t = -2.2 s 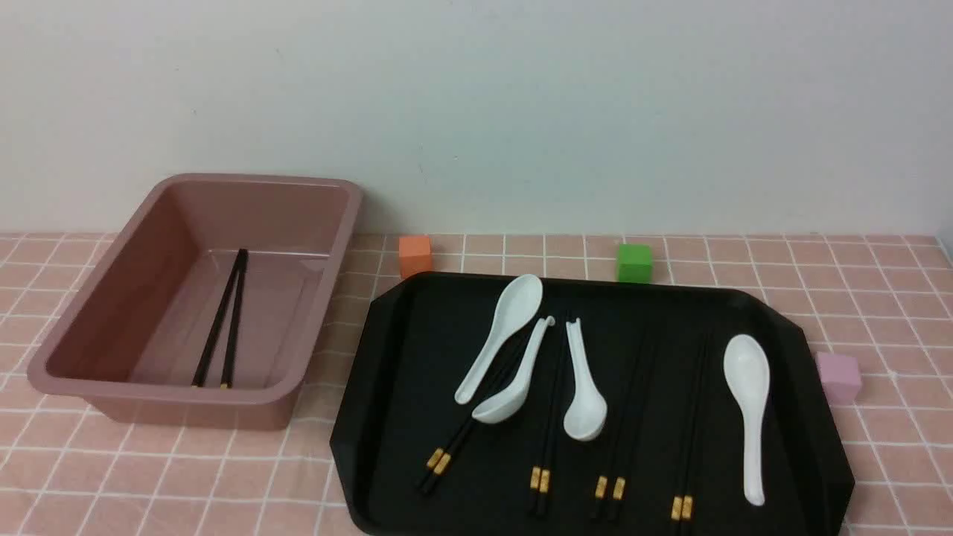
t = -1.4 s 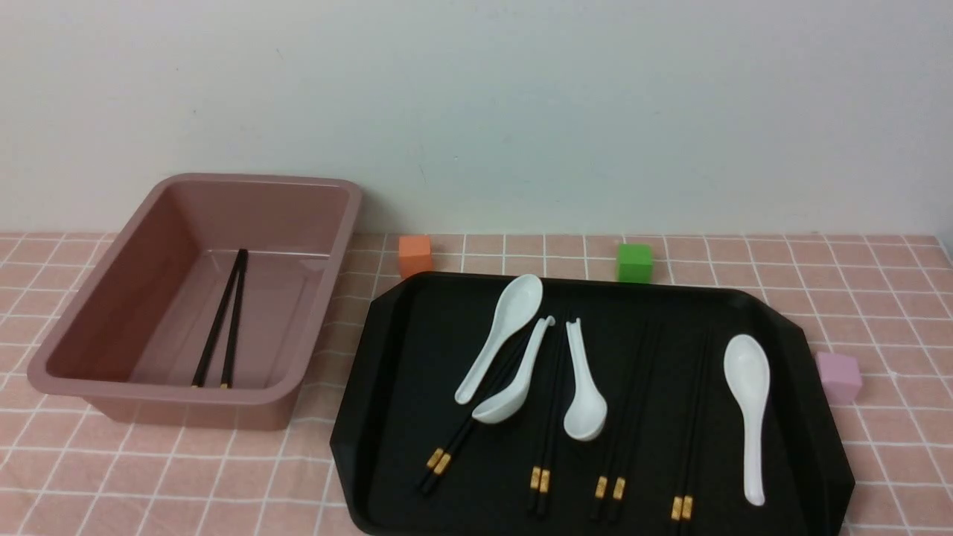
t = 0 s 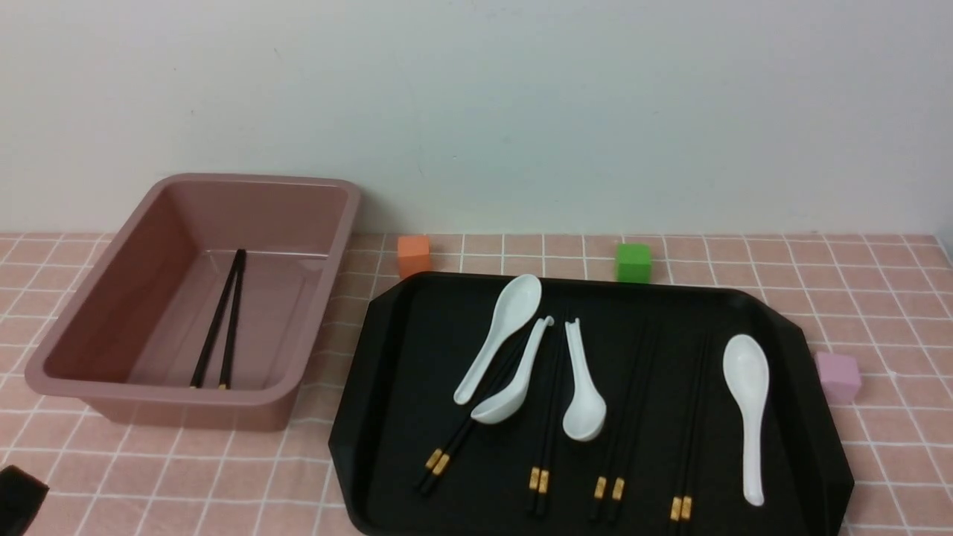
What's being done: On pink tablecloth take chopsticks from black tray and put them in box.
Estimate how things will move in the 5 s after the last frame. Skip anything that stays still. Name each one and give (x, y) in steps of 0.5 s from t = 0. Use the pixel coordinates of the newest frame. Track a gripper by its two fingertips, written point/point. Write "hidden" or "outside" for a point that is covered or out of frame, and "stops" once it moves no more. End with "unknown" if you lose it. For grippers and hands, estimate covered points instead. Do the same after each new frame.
robot's left gripper: (29, 500)/(32, 489) (132, 438)/(132, 437) (343, 416)/(343, 416) (449, 469)/(450, 470) (436, 462)/(477, 482) (420, 449)/(459, 468) (430, 448)/(468, 467) (428, 458)/(464, 477) (427, 455)/(452, 469) (426, 458)/(450, 469) (429, 462)/(443, 469)

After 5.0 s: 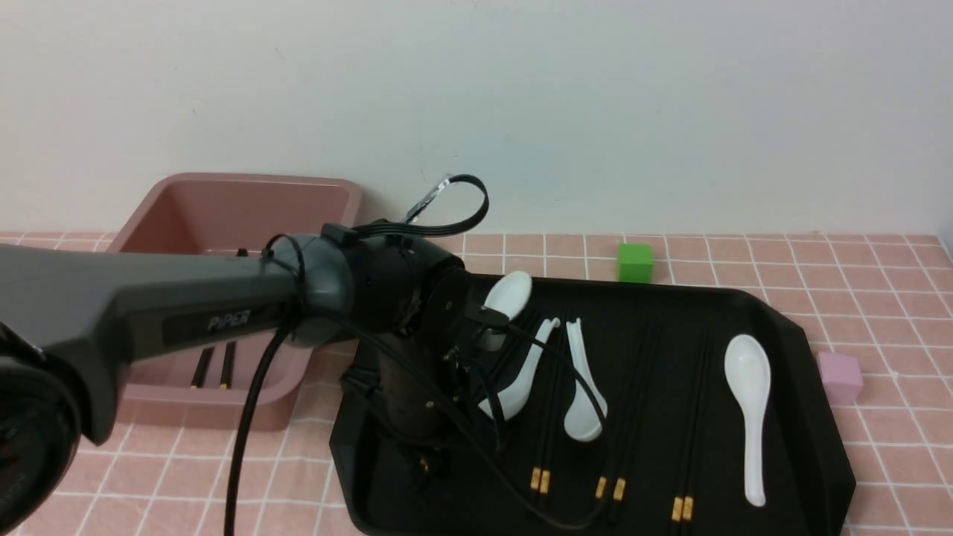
black chopstick with gold band: (476, 402) (487, 357) (448, 307) (330, 275) (256, 280) (258, 291) (272, 318) stops
black chopstick with gold band: (481, 405) (492, 360) (453, 310) (335, 277) (261, 282) (267, 293) (294, 320) (298, 321) stops
white ceramic spoon: (491, 326) (486, 325) (484, 326) (482, 327) (476, 325) stops
robot's left gripper: (429, 462)/(443, 469) (431, 441)/(446, 448) (412, 386)/(429, 394) (277, 335)/(294, 338) (224, 365)/(241, 366) (224, 355)/(241, 355) (212, 337)/(260, 337) (160, 214)/(160, 214) (29, 425)/(29, 425) (58, 506)/(58, 506) (59, 516)/(59, 516)

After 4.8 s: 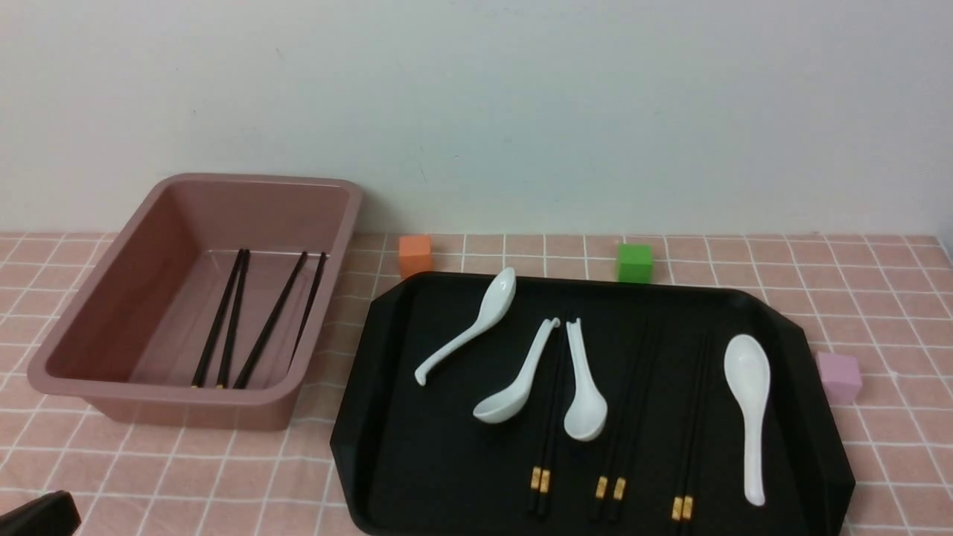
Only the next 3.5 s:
robot's left gripper: (68, 516)/(68, 516) outside outside stops

